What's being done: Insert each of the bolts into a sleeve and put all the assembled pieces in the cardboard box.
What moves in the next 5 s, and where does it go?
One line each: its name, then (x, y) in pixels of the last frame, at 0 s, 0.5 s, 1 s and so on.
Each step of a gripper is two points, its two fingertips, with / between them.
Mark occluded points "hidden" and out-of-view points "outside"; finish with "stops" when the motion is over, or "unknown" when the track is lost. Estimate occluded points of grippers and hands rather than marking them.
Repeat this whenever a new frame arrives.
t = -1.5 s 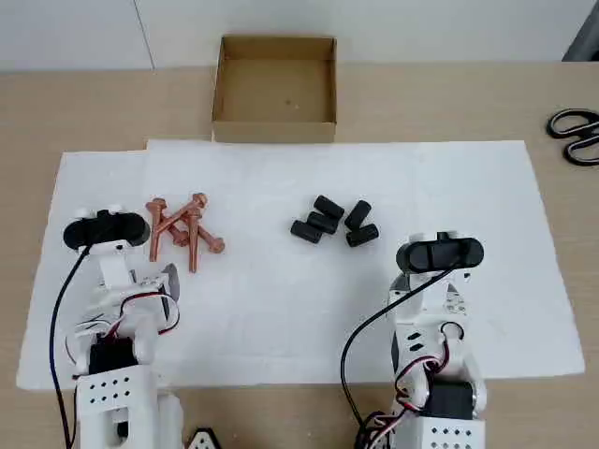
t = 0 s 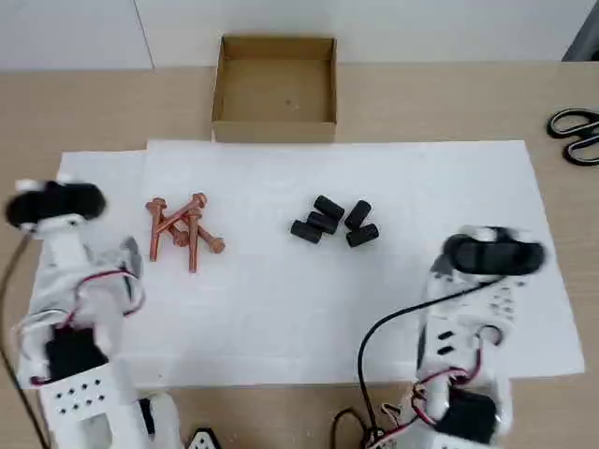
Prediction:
copper-colored bolt: (154, 228) (154, 228) (154, 228) (154, 228) (154, 228) (154, 228) (154, 228) (149, 228) (142, 230) (136, 229) (130, 226)
copper-colored bolt: (169, 226) (169, 226) (169, 226) (169, 226) (169, 226) (169, 226) (168, 227) (160, 232) (153, 235) stops
left gripper: (88, 248)/(131, 239) (69, 233)/(116, 225) (68, 231)/(116, 223) (78, 236)/(125, 229) (110, 220)/(150, 212) (141, 203)/(174, 195) (142, 207)/(173, 200) (129, 210)/(156, 205) (132, 211)/(148, 208) (130, 209)/(142, 207) (124, 205)/(137, 204)
right gripper: (449, 251)/(491, 251) (524, 205)/(566, 216) (504, 187)/(545, 197) (421, 189)/(461, 190) (384, 192)/(419, 188) (363, 195)/(395, 189) (361, 196)/(393, 191) (361, 196)/(393, 191) (361, 196)/(393, 191) (357, 197)/(389, 191) (350, 197)/(382, 192)

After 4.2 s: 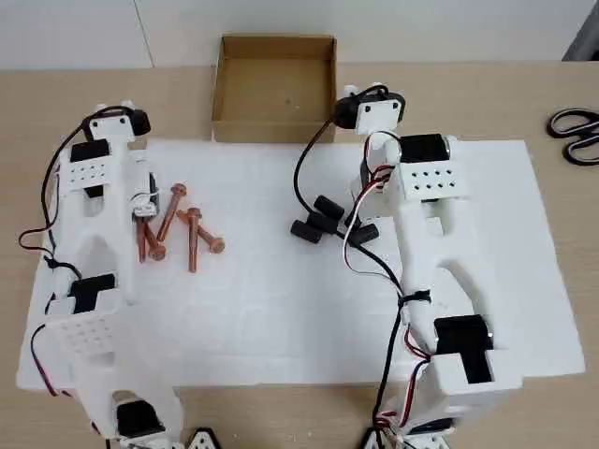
copper-colored bolt: (139, 230) (134, 228) (128, 225) (122, 223) (123, 226) (124, 229) (124, 229) (123, 227) (114, 190) (183, 185) (254, 185)
black sleeve: (358, 214) (358, 215) (358, 215) (358, 216) (361, 215) (363, 214) (385, 183) (404, 166) (402, 205) (374, 217) (343, 244)
left gripper: (133, 211)/(145, 210) (128, 207)/(140, 206) (122, 203)/(134, 202) (117, 199)/(129, 198) (118, 202)/(130, 201) (120, 205)/(132, 204) (120, 206)/(132, 205) (116, 198)/(129, 197) (106, 165)/(123, 162) (174, 158)/(190, 157) (247, 161)/(263, 162)
right gripper: (361, 196)/(393, 191) (354, 197)/(386, 191) (348, 198)/(379, 192) (341, 198)/(373, 193) (347, 203)/(373, 199) (353, 209)/(373, 205) (374, 180)/(393, 177) (394, 167)/(416, 163) (392, 206)/(414, 199) (362, 219)/(386, 211) (332, 246)/(354, 238)

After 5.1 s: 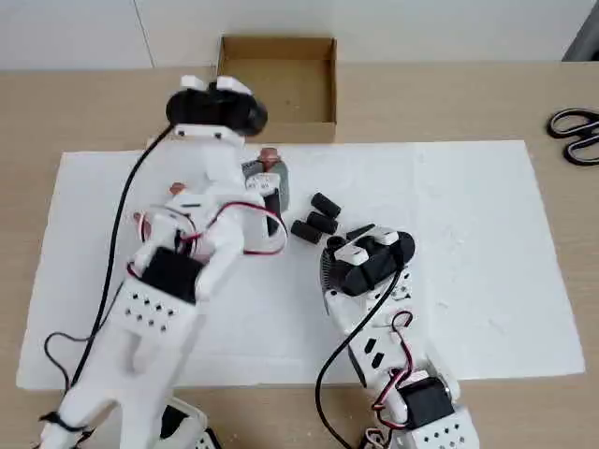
copper-colored bolt: (269, 185) (285, 199) (297, 214) (297, 207) (297, 208) (297, 214) (297, 222) (297, 224) (296, 231) (296, 246) (295, 253)
black sleeve: (337, 250) (318, 257) (317, 260) (315, 261) (314, 261) (309, 265) stops
left gripper: (261, 162)/(277, 163) (276, 182)/(293, 184) (289, 197)/(306, 200) (288, 187)/(306, 190) (288, 189)/(306, 192) (287, 196)/(305, 199) (287, 206)/(305, 209) (287, 209)/(305, 211) (285, 216)/(303, 219) (286, 232)/(304, 236) (285, 240)/(305, 243)
right gripper: (326, 252)/(347, 243) (307, 260)/(328, 251) (306, 264)/(327, 254) (304, 265)/(325, 254) (304, 265)/(325, 254) (299, 270)/(319, 259) stops

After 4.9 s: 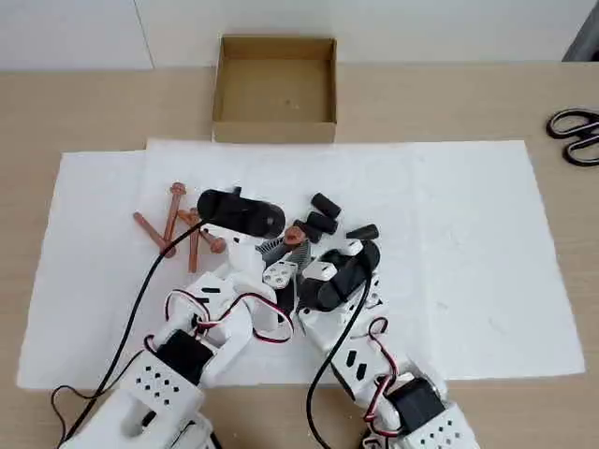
copper-colored bolt: (295, 253) (295, 255) (301, 263) (335, 259) (346, 177) (327, 75) (312, 78) (312, 91) (315, 101) stops
black sleeve: (305, 265) (305, 265) (305, 267) (335, 262) (346, 180) (327, 78) (312, 80) (313, 94) (316, 105) stops
left gripper: (285, 239)/(304, 242) (285, 243)/(308, 246) (256, 225)/(290, 227) (159, 226)/(199, 214) (91, 236)/(131, 217) (82, 243)/(123, 225) (86, 249)/(127, 232) (88, 253)/(129, 237) (90, 255)/(130, 239) (85, 252)/(129, 241) (83, 266)/(131, 258)
right gripper: (297, 270)/(315, 259) (297, 270)/(315, 259) (296, 270)/(316, 260) (325, 262)/(346, 255) (335, 181)/(356, 174) (317, 79)/(336, 73) (303, 81)/(321, 75) (300, 93)/(323, 87) (298, 85)/(326, 77) (327, 32)/(361, 23) (370, 28)/(412, 19)

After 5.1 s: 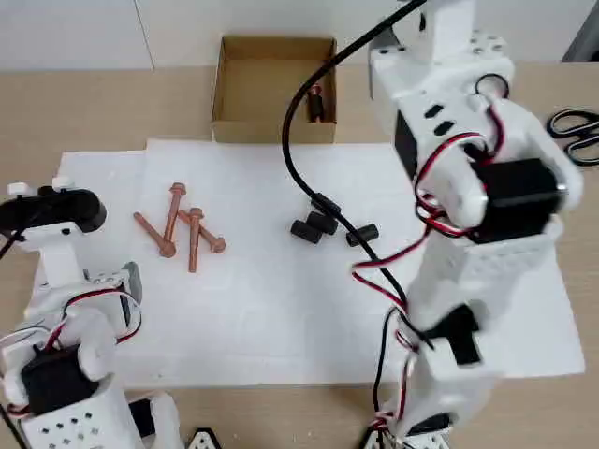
black sleeve: (326, 205) (326, 205) (326, 205) (326, 205) (326, 205) (326, 205) (326, 207) (328, 205) (356, 188) (382, 184) (398, 198)
black sleeve: (322, 223) (322, 223) (322, 223) (322, 223) (322, 223) (322, 223) (322, 224) (316, 236) stops
black sleeve: (306, 231) (306, 231) (306, 231) (306, 231) (306, 231) (306, 231) (306, 231) (297, 253) (295, 257) stops
left gripper: (83, 269)/(132, 262) (74, 267)/(124, 258) (75, 269)/(126, 262) (76, 270)/(126, 263) (76, 270)/(126, 263) (76, 270)/(126, 263) (76, 270)/(126, 263) (76, 270)/(126, 263) (75, 269)/(125, 261) (85, 245)/(132, 237) (127, 200)/(165, 195)
right gripper: (379, 30)/(423, 21) (392, 195)/(436, 184) (408, 228)/(448, 224) (394, 224)/(428, 220) (360, 194)/(388, 186) (320, 206)/(343, 192) (316, 209)/(336, 195) (318, 206)/(335, 195) (345, 189)/(363, 180) (370, 184)/(388, 176) (387, 197)/(405, 189)

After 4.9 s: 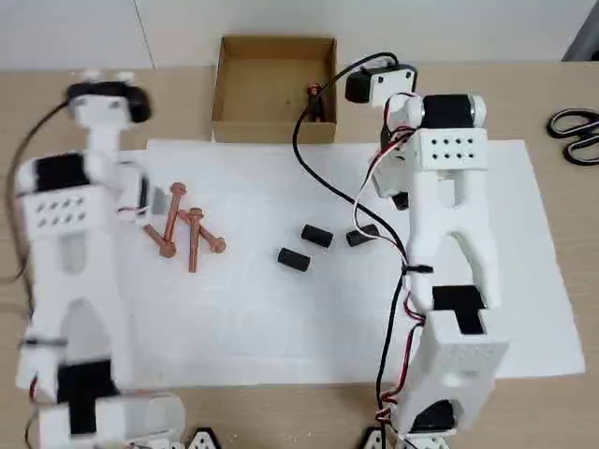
copper-colored bolt: (174, 211) (174, 211) (173, 211) (174, 209) (173, 204) (174, 204) (175, 204) (174, 204) (168, 183) (176, 158) (196, 140)
left gripper: (120, 203)/(160, 197) (153, 190)/(186, 186) (158, 191)/(187, 189) (160, 192)/(186, 190) (157, 184)/(185, 182) (159, 190)/(186, 188) (165, 190)/(183, 189) (168, 188)/(180, 188) (161, 164)/(174, 164) (167, 134)/(181, 134) (186, 110)/(200, 110)

